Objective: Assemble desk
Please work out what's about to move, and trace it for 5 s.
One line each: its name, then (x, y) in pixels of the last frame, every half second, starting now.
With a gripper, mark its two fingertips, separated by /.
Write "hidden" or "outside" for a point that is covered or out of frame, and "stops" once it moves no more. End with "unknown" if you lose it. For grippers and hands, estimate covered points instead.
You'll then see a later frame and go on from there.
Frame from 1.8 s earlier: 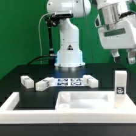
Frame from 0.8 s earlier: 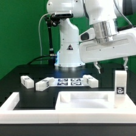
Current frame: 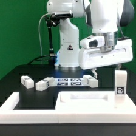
white desk leg: (91, 81) (91, 81) (91, 81) (91, 81) (91, 81) (91, 81) (90, 78) (89, 70) (86, 64) (80, 60) (71, 57)
robot gripper: (97, 78)/(116, 73) (90, 78)/(107, 75) (88, 81)/(105, 77) (88, 83)/(103, 78) (88, 83)/(101, 80) (88, 84)/(99, 81) (88, 80)/(97, 78) (86, 69)/(96, 67) (82, 58)/(93, 56) (75, 48)/(87, 46) (65, 42)/(78, 41)

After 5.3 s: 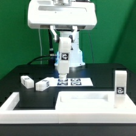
white desk leg: (64, 58) (61, 63) (56, 67) (53, 74) (56, 78) (59, 81) (62, 83) (63, 85) (63, 88) stops
robot gripper: (58, 41)/(71, 41) (54, 46)/(67, 45) (48, 51)/(62, 49) (46, 58)/(60, 57) (49, 62)/(63, 61) (52, 64)/(66, 63) (54, 66)/(68, 65) (56, 69)/(70, 68) (56, 72)/(71, 72) (56, 73)/(73, 72) (54, 72)/(77, 71)

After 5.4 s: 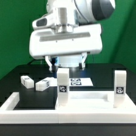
white desk leg: (63, 89) (62, 89) (59, 88) (59, 88) (59, 89) (62, 89) (66, 90) (66, 89) (65, 88) stops
white desk top: (94, 103) (94, 103) (92, 103) (92, 103) (93, 103) (94, 101) (95, 98) (94, 100) (94, 101) stops
robot gripper: (53, 72)/(81, 69) (55, 69)/(83, 64) (47, 69)/(75, 66) (46, 71)/(71, 68) (50, 71)/(67, 69) (56, 72)/(67, 72) (64, 72)/(70, 74) (65, 71)/(70, 75) (64, 70)/(74, 75) (55, 74)/(79, 76) (51, 77)/(79, 75)

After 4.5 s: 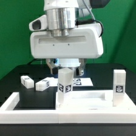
white desk leg: (65, 88) (65, 88) (65, 88) (63, 89) (61, 88) (61, 88) (62, 88) stops
robot gripper: (55, 74)/(79, 76) (51, 77)/(79, 75) (53, 78)/(75, 74) (54, 77)/(70, 76) (56, 76)/(66, 78) (59, 75)/(65, 78) (53, 75)/(67, 76) (46, 75)/(70, 75) (42, 77)/(69, 75) (51, 77)/(79, 75) (54, 77)/(74, 76)

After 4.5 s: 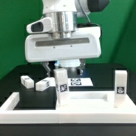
robot gripper: (51, 77)/(79, 75) (54, 77)/(74, 76) (57, 76)/(70, 77) (58, 76)/(62, 78) (63, 75)/(64, 79) (55, 75)/(74, 78) (52, 78)/(76, 78) (56, 79)/(73, 79) (59, 78)/(67, 80) (57, 78)/(67, 81) (53, 79)/(71, 81)

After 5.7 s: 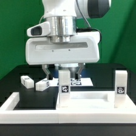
robot gripper: (51, 80)/(77, 79) (57, 79)/(70, 80) (59, 79)/(67, 81) (64, 79)/(62, 82) (60, 80)/(70, 83) (56, 80)/(76, 81) (54, 78)/(75, 77) (58, 77)/(68, 78) (58, 76)/(59, 79) (56, 78)/(67, 81) (54, 81)/(75, 82)

